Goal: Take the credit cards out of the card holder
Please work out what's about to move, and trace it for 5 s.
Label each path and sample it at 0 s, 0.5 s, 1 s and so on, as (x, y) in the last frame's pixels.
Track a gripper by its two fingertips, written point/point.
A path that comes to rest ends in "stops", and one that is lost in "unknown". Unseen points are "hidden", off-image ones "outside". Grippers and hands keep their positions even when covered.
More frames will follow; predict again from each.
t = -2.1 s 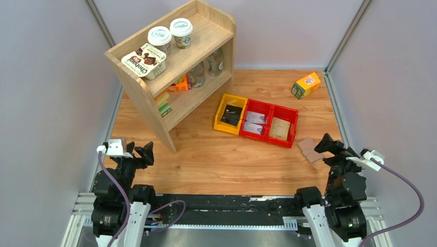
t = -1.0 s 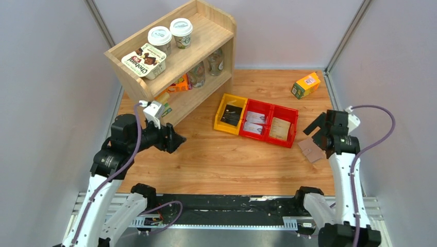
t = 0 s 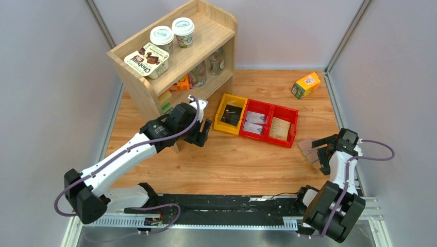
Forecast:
pink card holder: (311, 150) (311, 149) (310, 147) (310, 147) (310, 147) (294, 152) (270, 158) (249, 159) stops
robot's left gripper: (192, 132)/(207, 139) (192, 127)/(211, 135) (193, 129)/(213, 135) (200, 132)/(219, 139) (200, 128)/(216, 140) (197, 125)/(214, 138) (196, 123)/(212, 136) (197, 125)/(213, 138) (203, 131)/(220, 141) (217, 142)/(235, 149) (215, 152)/(235, 153)
robot's right gripper: (313, 148)/(321, 167) (310, 154)/(313, 163) (308, 159)/(308, 159) (299, 152)/(307, 171) (307, 133)/(321, 147) (299, 150)/(311, 159) (273, 169)/(284, 174) (231, 141)/(244, 145) (255, 134)/(265, 139) (253, 144)/(266, 148) (249, 160)/(262, 162)

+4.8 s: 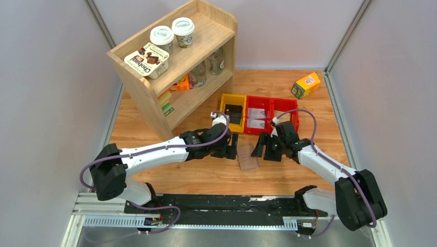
pink card holder: (248, 158) (246, 157) (243, 157) (240, 156) (238, 157) (238, 157) (238, 157) (238, 158) stops
robot's left gripper: (217, 150)/(236, 153) (211, 157)/(230, 157) (222, 152)/(240, 152) (226, 157)/(239, 159) (231, 154)/(240, 156) (232, 155)/(239, 157) (233, 156)/(233, 156) (221, 161)/(221, 161) (220, 164)/(220, 164) stops
robot's right gripper: (252, 155)/(263, 158) (250, 163)/(262, 163) (249, 162)/(253, 162) (247, 163)/(247, 163) (246, 163)/(246, 163) (246, 163)/(246, 163) (246, 162)/(246, 162) (244, 163)/(250, 165) (233, 157)/(251, 156) (227, 157)/(245, 153) (237, 152)/(253, 150)

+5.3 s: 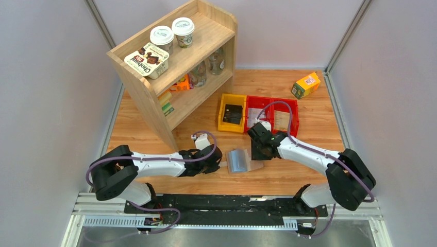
pink card holder: (244, 160) (241, 160) (239, 163) (236, 165) stops
robot's left gripper: (217, 166)/(217, 166) (226, 156)/(226, 156) (239, 156)/(239, 156) (210, 169)/(210, 169) (209, 170)/(209, 170) (209, 169)/(209, 169) (210, 168)/(212, 168) (211, 163)/(215, 162) (225, 157)/(229, 156) (236, 155)/(239, 154) (228, 161)/(230, 160)
robot's right gripper: (255, 158)/(260, 157) (252, 160)/(253, 160) (248, 159)/(253, 159) (247, 154)/(255, 155) (240, 158)/(248, 159) (237, 161)/(245, 161) (223, 164)/(230, 164) (222, 167)/(227, 167) (230, 157)/(234, 156) (231, 159)/(233, 159) (227, 163)/(227, 163)

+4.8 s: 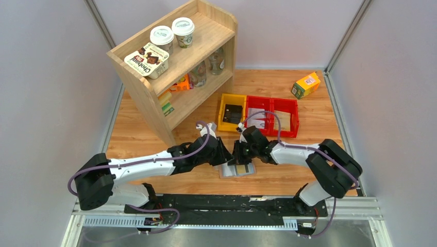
gold credit card with black stripe: (242, 165) (242, 165) (242, 164) (242, 164) (241, 164) (241, 164) (241, 163) (241, 162) (237, 164) (231, 165) (229, 162)
robot's left gripper: (230, 158)/(233, 157) (226, 162)/(227, 162) (224, 165)/(225, 165) (230, 161)/(235, 159) (233, 165)/(239, 163) (235, 164)/(238, 163) (238, 161)/(239, 161) (237, 162)/(238, 161) (233, 164)/(233, 163) (228, 164)/(228, 164) (221, 163)/(221, 163)
robot's right gripper: (229, 163)/(229, 163) (229, 161)/(229, 161) (237, 154)/(238, 154) (247, 160)/(248, 160) (246, 161)/(248, 161) (246, 161)/(247, 161) (246, 159)/(247, 160) (244, 158)/(246, 159) (241, 159)/(242, 159) (241, 159)/(242, 159) (239, 157)/(245, 159)

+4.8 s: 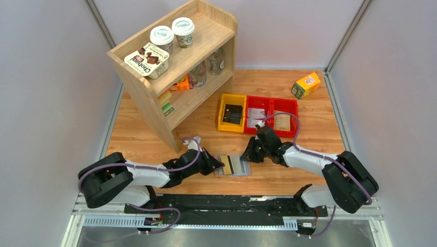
gold credit card with black stripe: (227, 165) (231, 157) (234, 152) (245, 146) (246, 143) (263, 131) (286, 122) stops
robot's left gripper: (223, 164)/(223, 164) (223, 156)/(223, 156) (234, 150)/(234, 150) (238, 149)/(238, 149) (247, 148)/(247, 148) (237, 141)/(247, 150) (224, 151)/(233, 154) (223, 157)/(231, 158) (222, 160)/(229, 161) (219, 163)/(226, 163) (216, 165)/(222, 165)
robot's right gripper: (241, 158)/(242, 159) (239, 150)/(256, 153) (249, 146)/(265, 150) (248, 138)/(260, 145) (250, 143)/(250, 143) (267, 133)/(267, 133) (291, 122)/(291, 122) (282, 119)/(282, 119) (283, 115)/(291, 120) (261, 132)/(271, 136) (241, 158)/(251, 160)

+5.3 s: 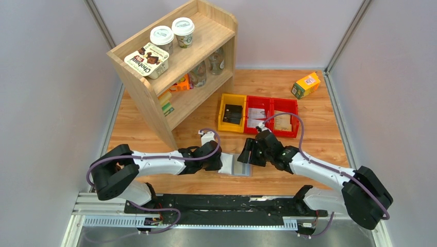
robot's left gripper: (217, 165)/(222, 165) (220, 165)/(221, 165) (222, 165)/(223, 165) (223, 166)/(225, 165) (224, 166)/(225, 165) (224, 166)/(225, 165) (224, 166)/(225, 165) (224, 166)/(225, 165) (218, 166)/(219, 166) (229, 160)/(230, 160) (230, 165)/(231, 165)
robot's right gripper: (239, 159)/(248, 161) (237, 159)/(247, 161) (226, 161)/(236, 162) (222, 156)/(232, 156) (239, 153)/(251, 154) (239, 158)/(252, 158) (234, 159)/(245, 159) (226, 161)/(235, 162) (229, 162)/(230, 162) (231, 160)/(231, 160) (241, 153)/(244, 153)

